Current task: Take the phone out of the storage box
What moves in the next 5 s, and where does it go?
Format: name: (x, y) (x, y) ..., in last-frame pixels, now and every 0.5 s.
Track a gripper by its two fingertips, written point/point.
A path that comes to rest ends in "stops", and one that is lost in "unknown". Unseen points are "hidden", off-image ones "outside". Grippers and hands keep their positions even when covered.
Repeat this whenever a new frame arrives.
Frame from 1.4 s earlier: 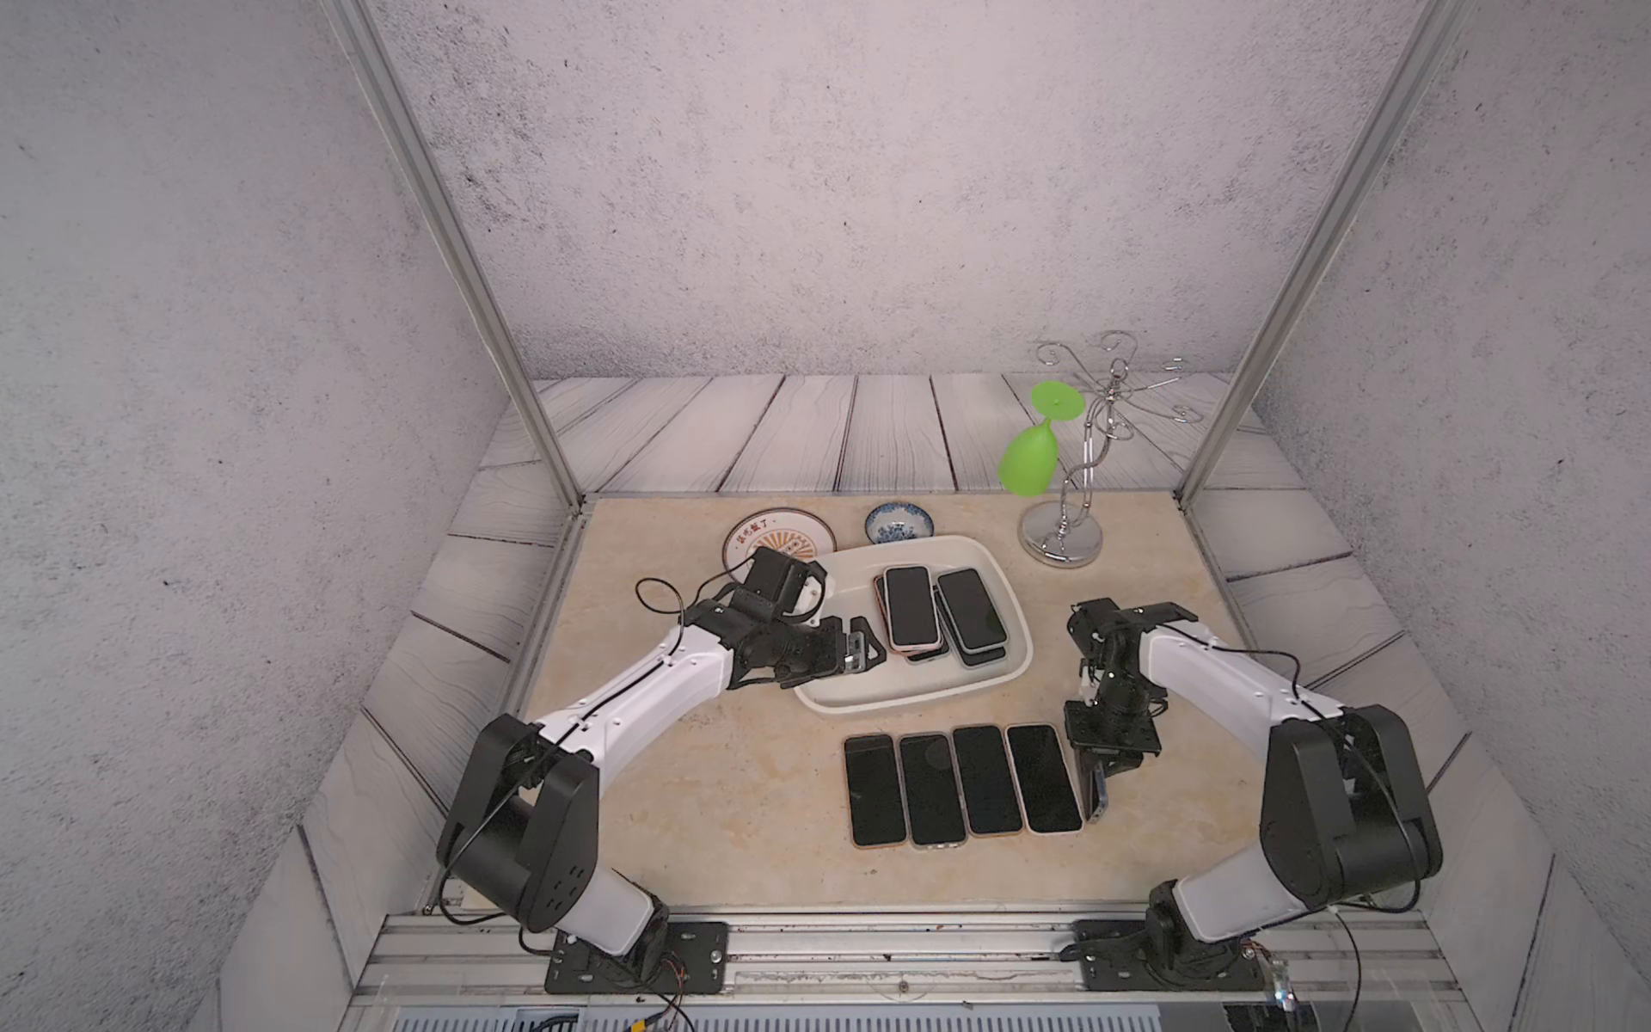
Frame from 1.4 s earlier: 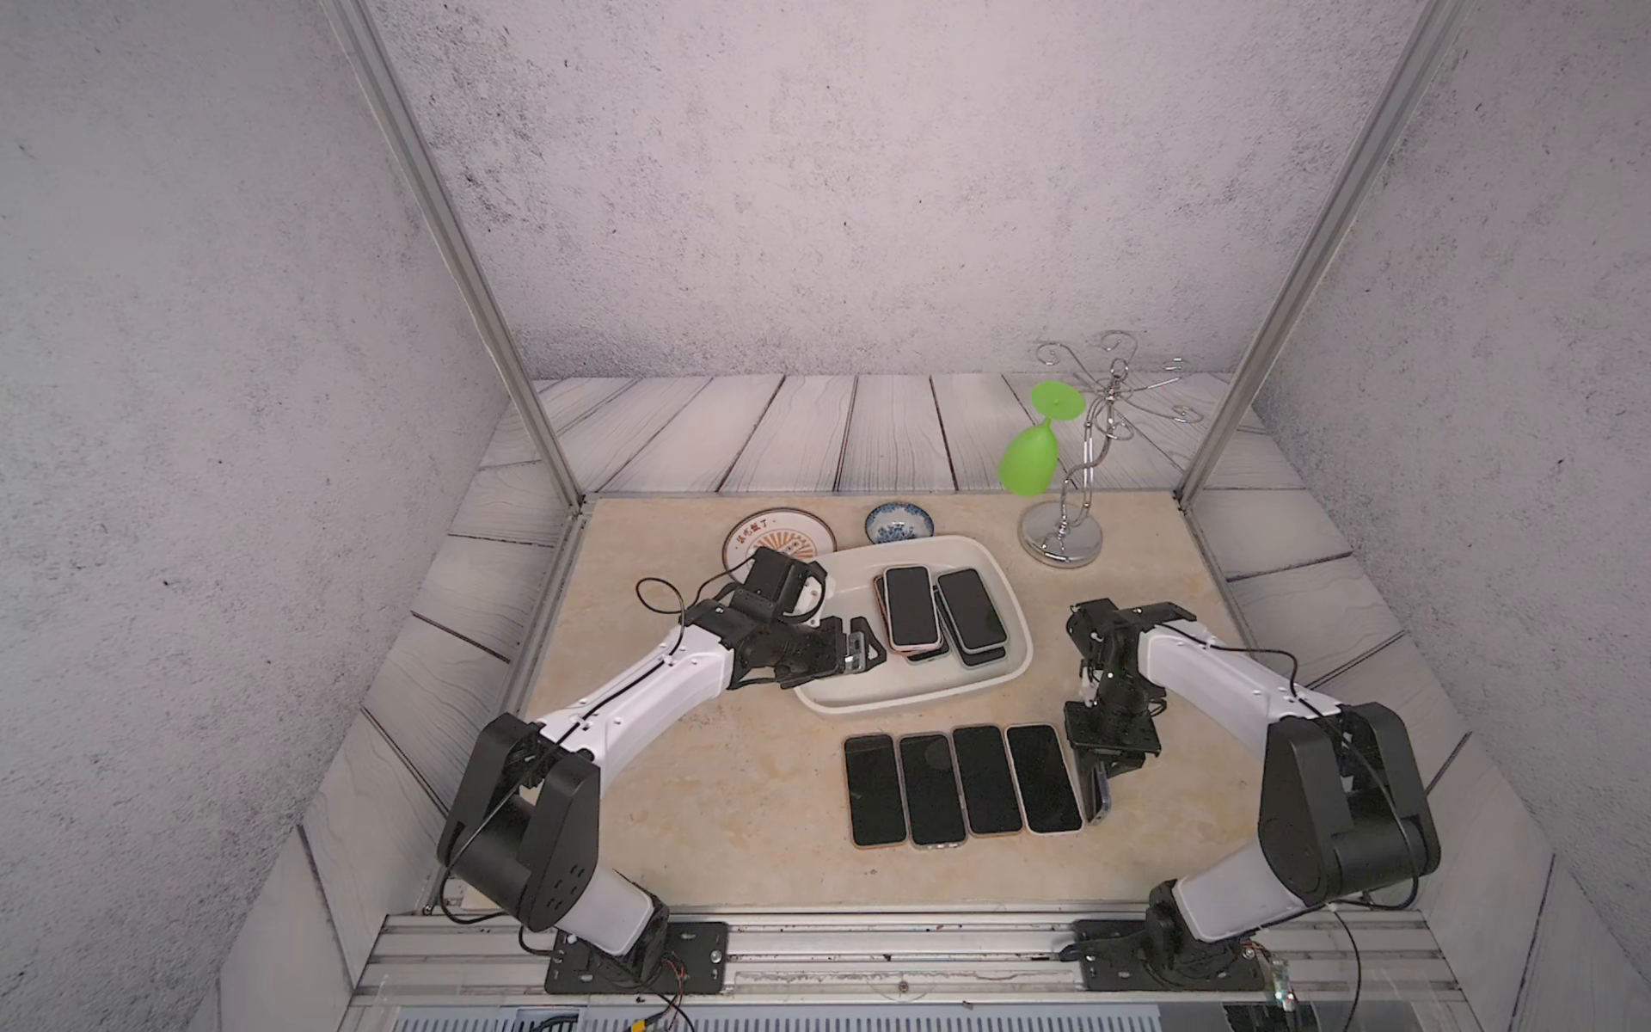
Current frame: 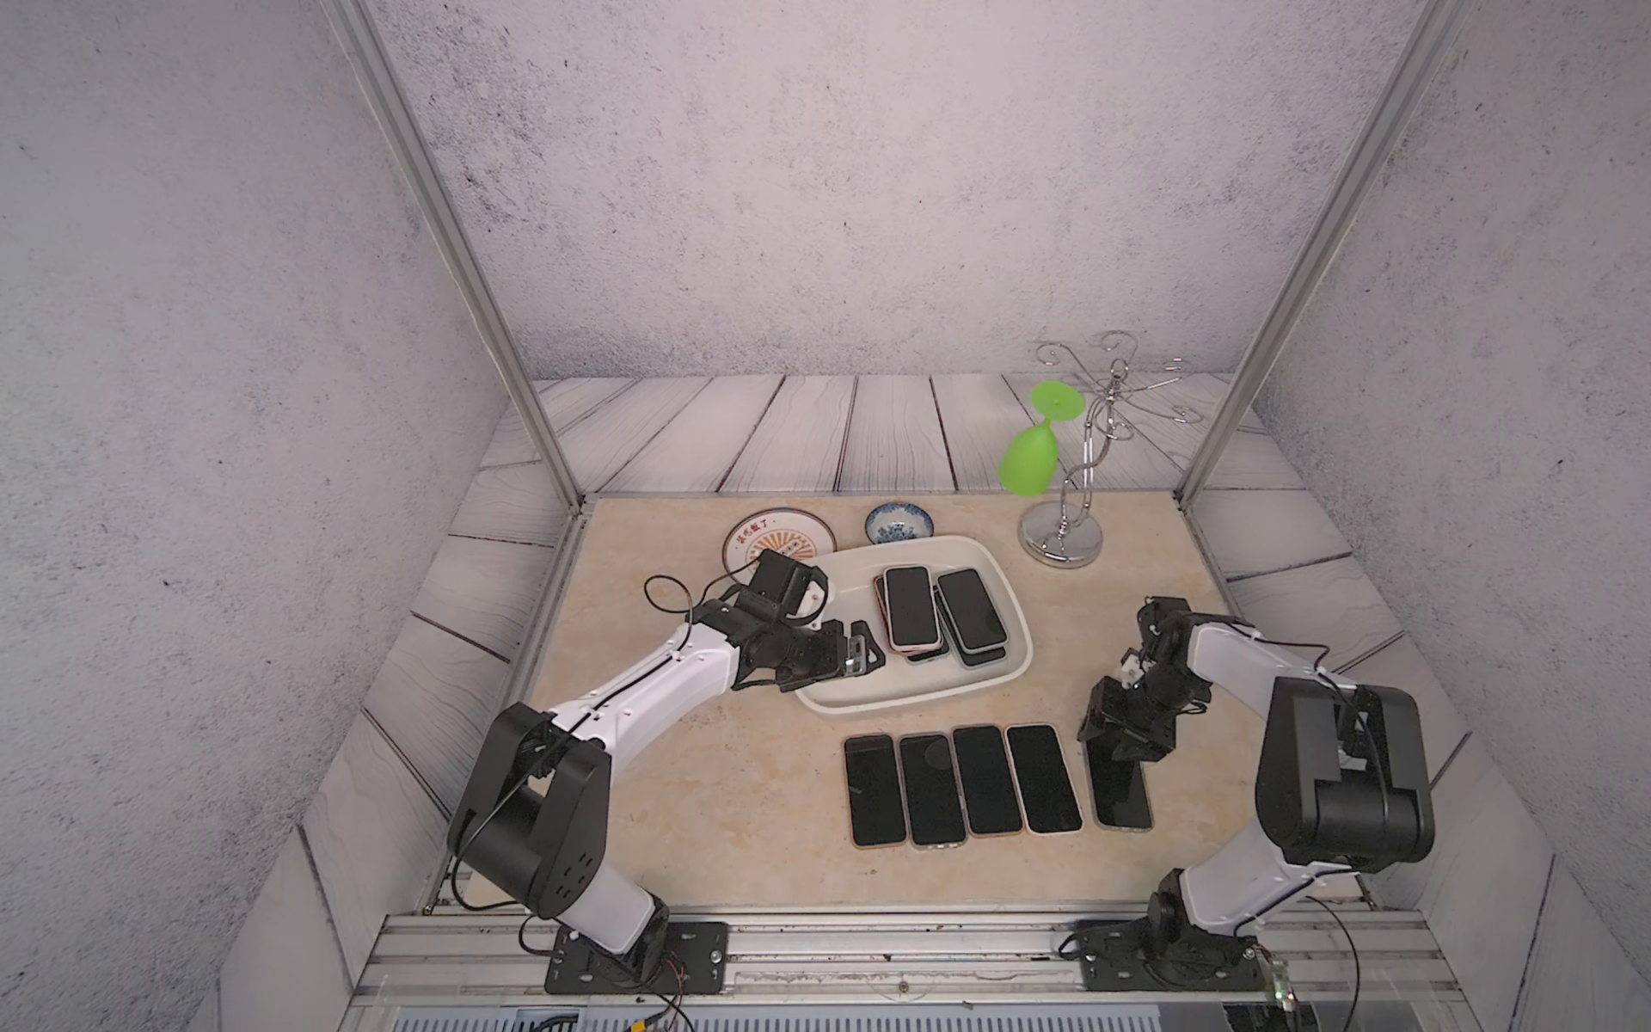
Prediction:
left gripper: (885, 658)/(875, 666) (884, 661)/(873, 669) (883, 664)/(872, 672) (887, 660)/(877, 668) (908, 606)/(898, 619) (898, 617)/(887, 630) (833, 619)/(825, 635) (820, 638)/(812, 651) (815, 641)/(807, 654) (815, 622)/(808, 638) (851, 585)/(849, 615)
right gripper: (1120, 756)/(1089, 738) (1125, 756)/(1092, 731) (1130, 756)/(1095, 725) (1132, 749)/(1091, 716) (1132, 691)/(1081, 663) (1006, 609)/(985, 588) (939, 596)/(916, 575) (903, 627)/(875, 609) (906, 627)/(879, 614) (921, 627)/(900, 612) (921, 634)/(904, 615)

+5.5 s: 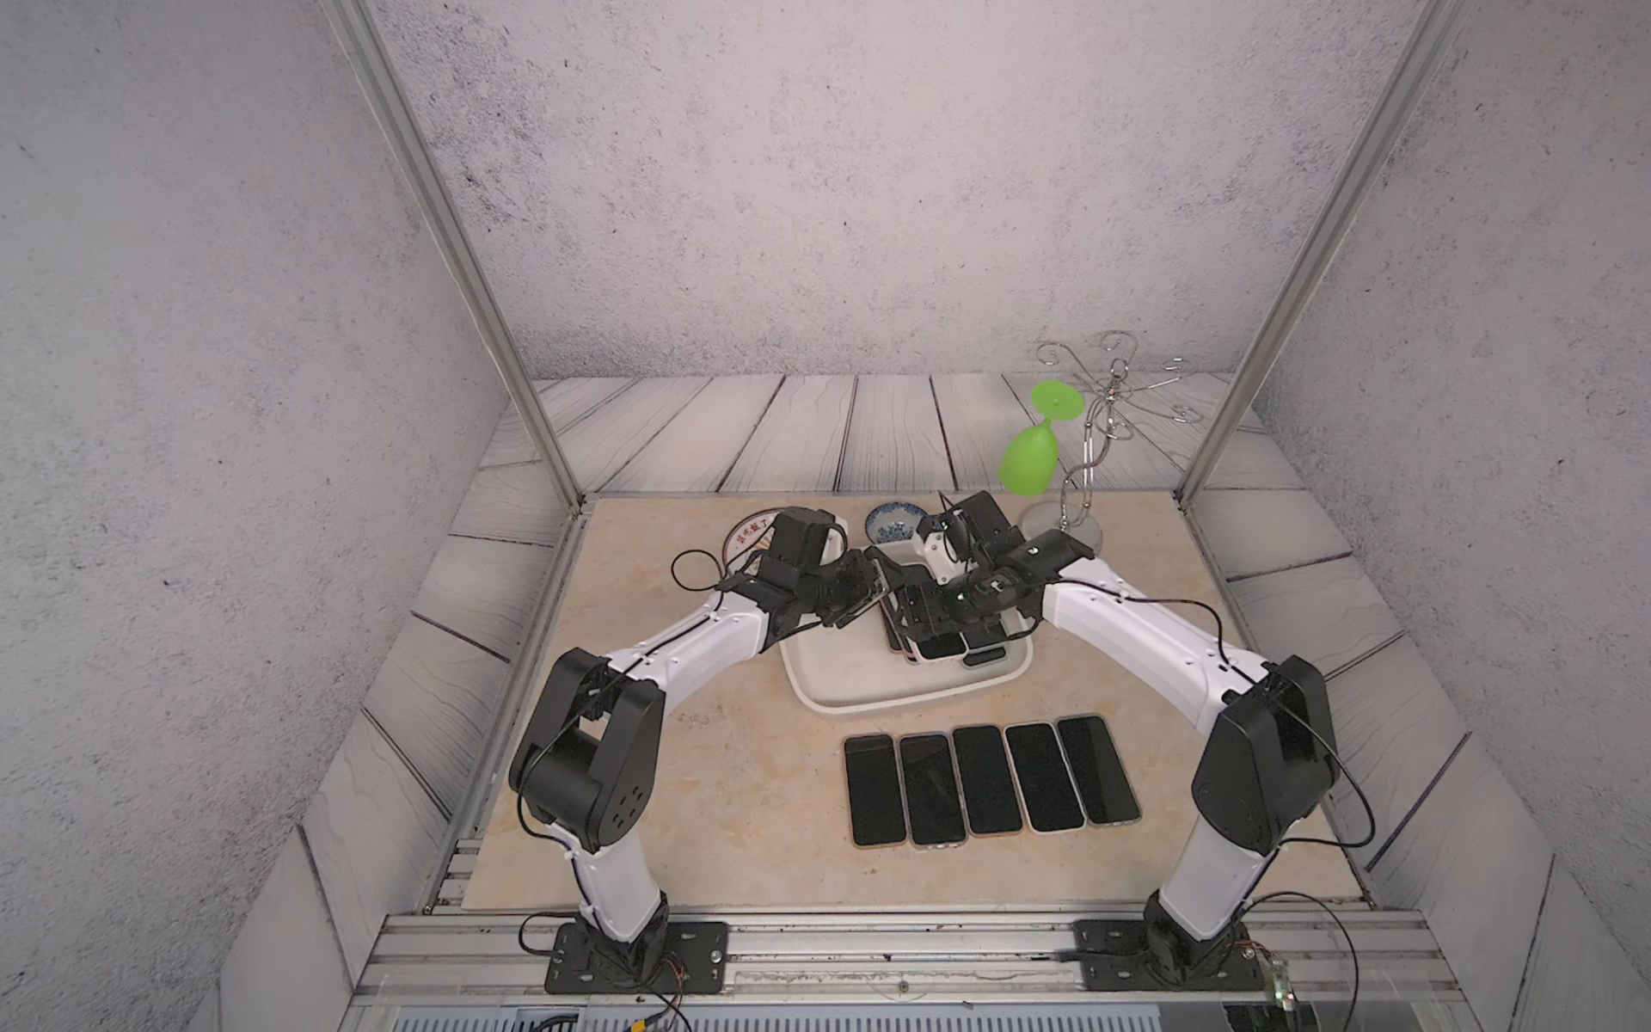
phone in white case: (924, 606) (921, 614) (880, 676) (837, 743) (810, 787) stops
left gripper: (877, 552)/(882, 593) (889, 569)/(887, 584) (857, 628)/(852, 641) (821, 689)/(814, 702) (801, 730)/(792, 743) (807, 730)/(797, 743) (809, 733)/(798, 746) (806, 742)/(793, 756) (803, 751)/(788, 766) (802, 727)/(789, 742) (814, 645)/(803, 668)
right gripper: (921, 637)/(903, 617) (916, 642)/(898, 619) (931, 641)/(912, 616) (947, 639)/(928, 613) (955, 637)/(937, 614) (942, 651)/(921, 632) (931, 657)/(909, 641) (925, 646)/(903, 630) (918, 635)/(897, 620) stops

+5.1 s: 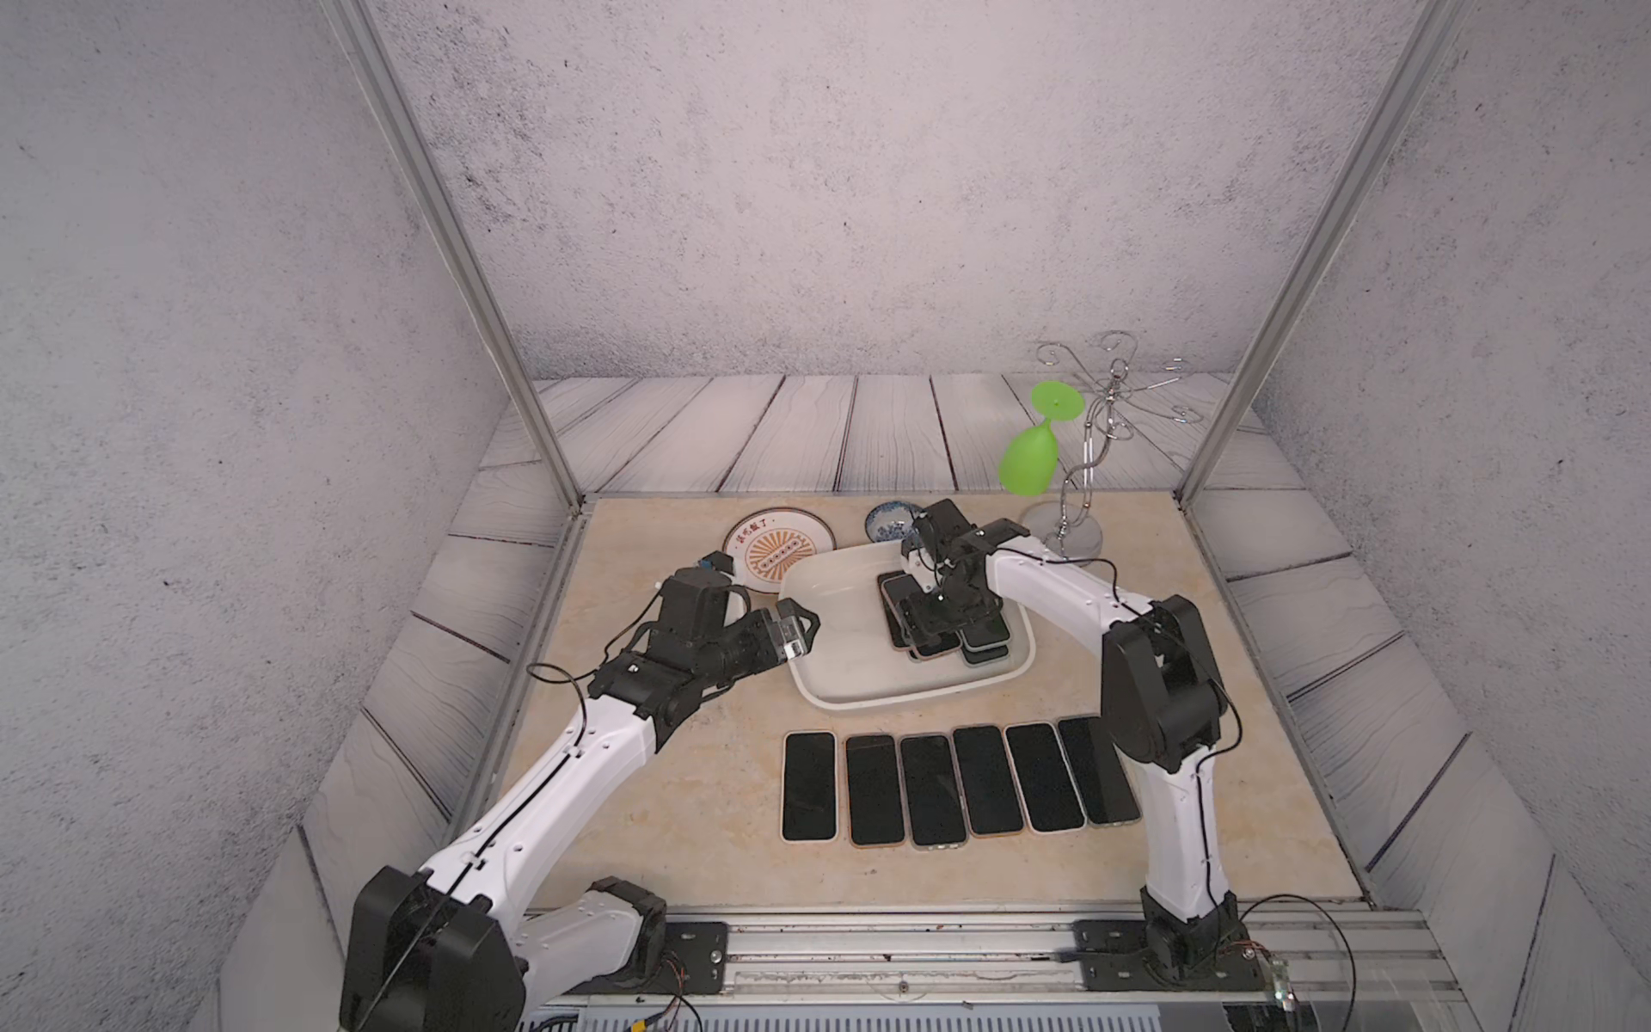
phone in pink case: (916, 611) (913, 599) (891, 617) (841, 650) (727, 771) (753, 787) stops
left gripper: (818, 619)/(808, 645) (864, 547)/(867, 578) (860, 573)/(858, 596) (823, 601)/(815, 617) (733, 715)/(720, 728) (758, 730)/(746, 740) (773, 729)/(758, 741) (782, 734)/(756, 752) (780, 725)/(758, 741) (758, 689)/(748, 707) (756, 696)/(746, 715)
right gripper: (926, 632)/(903, 619) (924, 630)/(905, 614) (912, 641)/(892, 625) (903, 658)/(877, 648) (931, 645)/(911, 632) (931, 663)/(903, 653) (932, 671)/(901, 662) (933, 664)/(903, 655) (929, 623)/(903, 607) (895, 640)/(869, 620) (895, 642)/(870, 627)

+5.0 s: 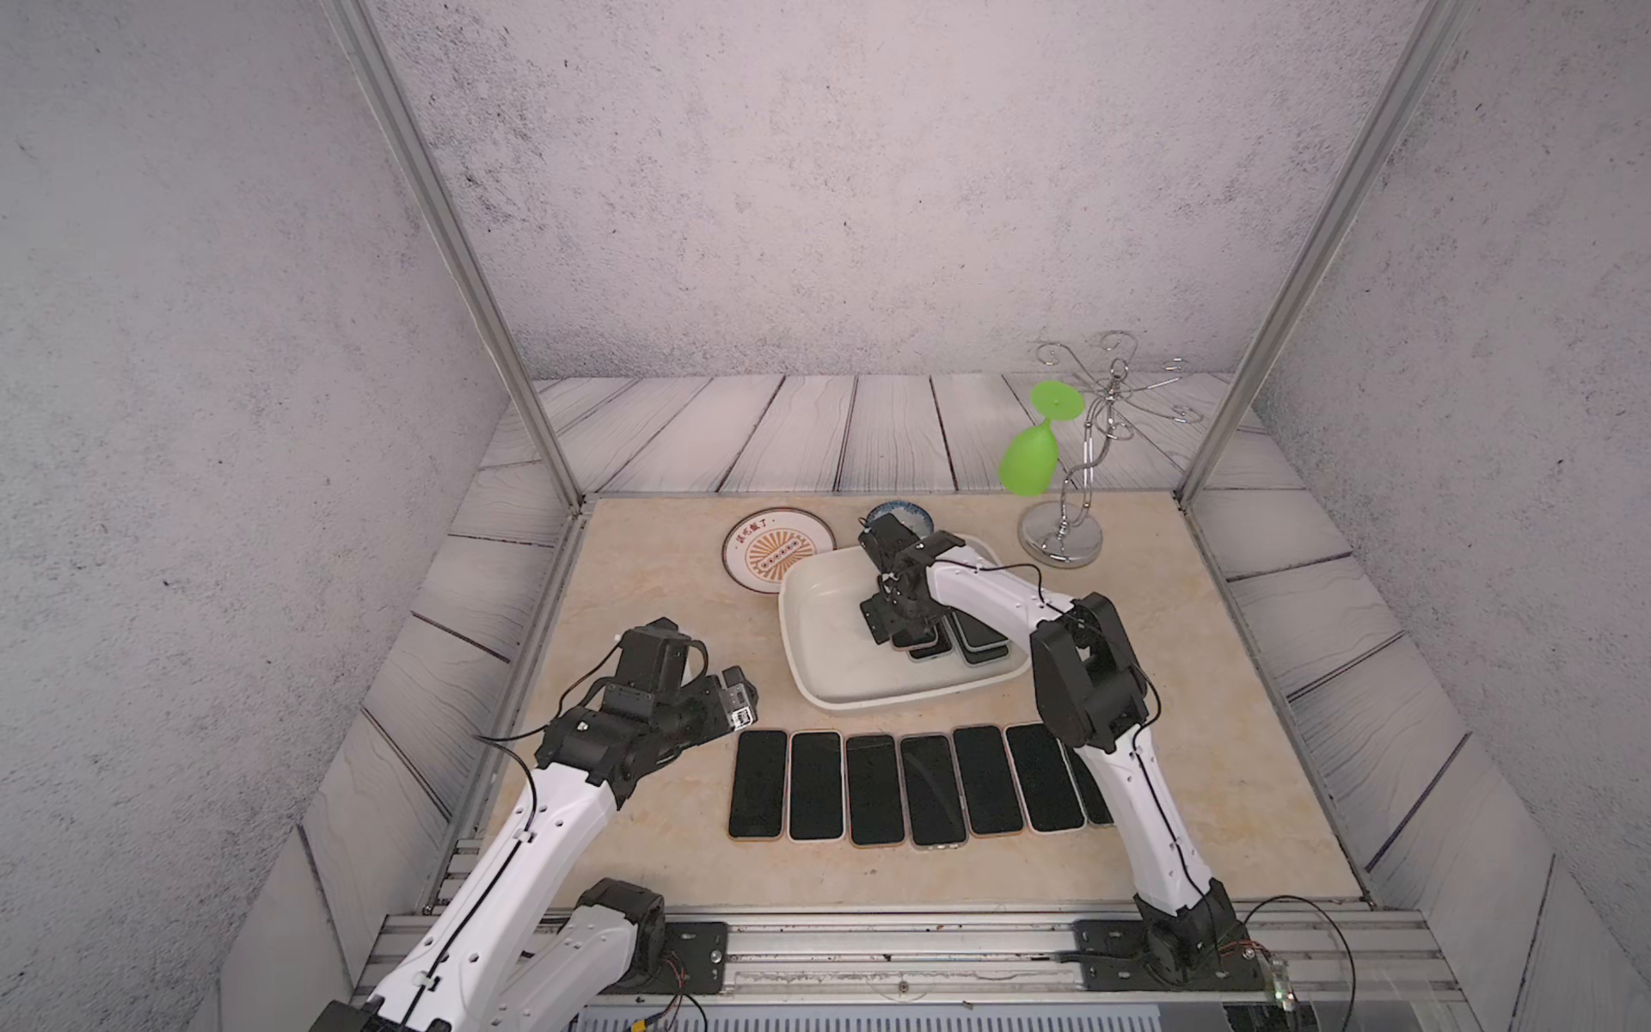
phone in salmon case: (908, 611) (906, 611) (907, 611) (900, 606) (898, 608) (893, 609) (818, 626) (711, 680) (705, 728) (714, 756) (715, 771)
left gripper: (756, 697)/(746, 715) (758, 695)/(748, 713) (772, 658)/(761, 680) (830, 573)/(819, 602) (861, 561)/(848, 592) (864, 577)/(856, 593) (789, 588)/(782, 603) (705, 629)/(692, 642) (709, 674)/(696, 686) (722, 700)/(709, 711) (725, 715)/(712, 725)
right gripper: (895, 642)/(869, 627) (897, 638)/(875, 623) (905, 635)/(885, 620) (900, 633)/(880, 617) (898, 634)/(877, 619) (893, 637)/(872, 622) (893, 644)/(865, 629) (907, 659)/(876, 646) (907, 667)/(873, 652) (905, 669)/(869, 657) (900, 671)/(864, 663)

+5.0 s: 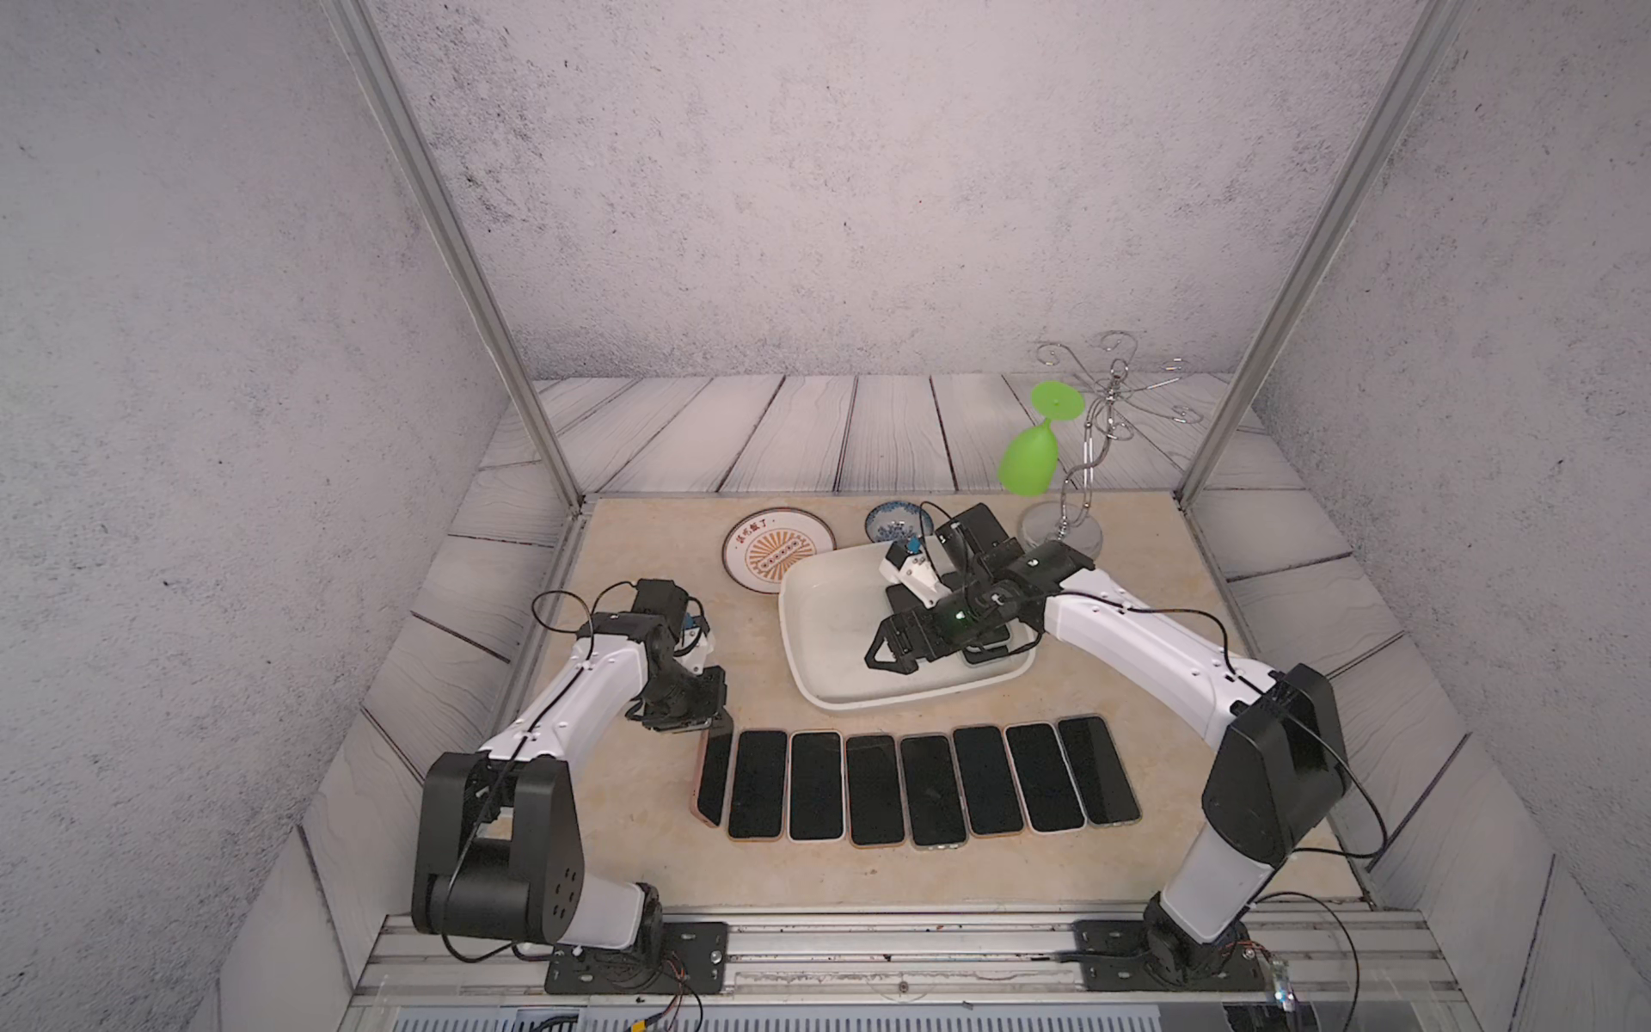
left gripper: (725, 715)/(712, 725) (725, 724)/(712, 735) (727, 727)/(702, 740) (735, 732)/(663, 762) (762, 644)/(747, 662) (768, 650)/(756, 670) (772, 664)/(759, 687) (774, 671)/(761, 694) (772, 673)/(759, 696) (779, 661)/(766, 687) (803, 615)/(790, 646)
right gripper: (900, 671)/(864, 663) (900, 673)/(864, 663) (903, 673)/(867, 665) (903, 676)/(867, 668) (905, 628)/(879, 603) (902, 621)/(876, 598) (899, 618)/(871, 596) (894, 618)/(868, 598) (902, 641)/(876, 625) stops

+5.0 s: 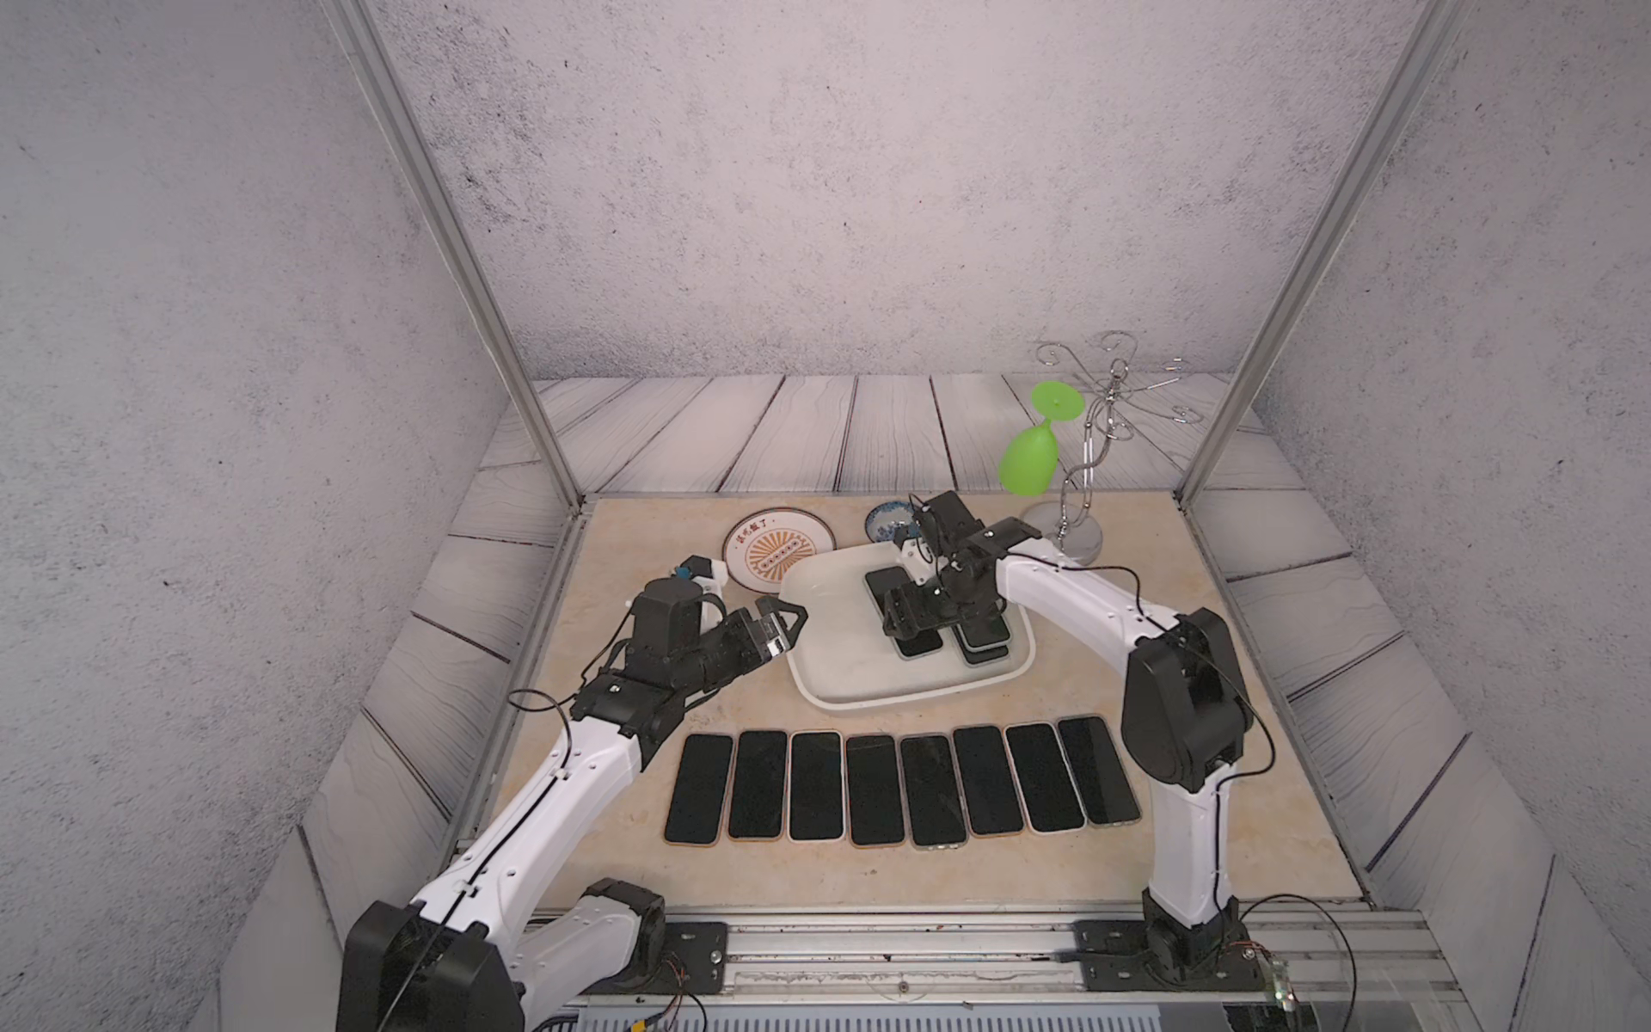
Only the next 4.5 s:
black phone: (903, 611) (898, 604) (890, 601) (844, 603) (752, 638) (695, 719) (673, 751) (660, 764) (655, 766) (645, 764)
left gripper: (805, 611)/(792, 642) (859, 575)/(849, 609) (869, 586)/(862, 604) (831, 587)/(824, 603) (750, 615)/(740, 629) (708, 689)/(695, 698) (684, 730)/(671, 736) (671, 743)/(658, 746) (671, 748)/(653, 748) (660, 753)/(629, 751)
right gripper: (905, 637)/(885, 622) (900, 630)/(880, 617) (895, 622)/(875, 611) (906, 624)/(881, 612) (924, 638)/(890, 620) (924, 652)/(890, 637) (914, 656)/(879, 646) stops

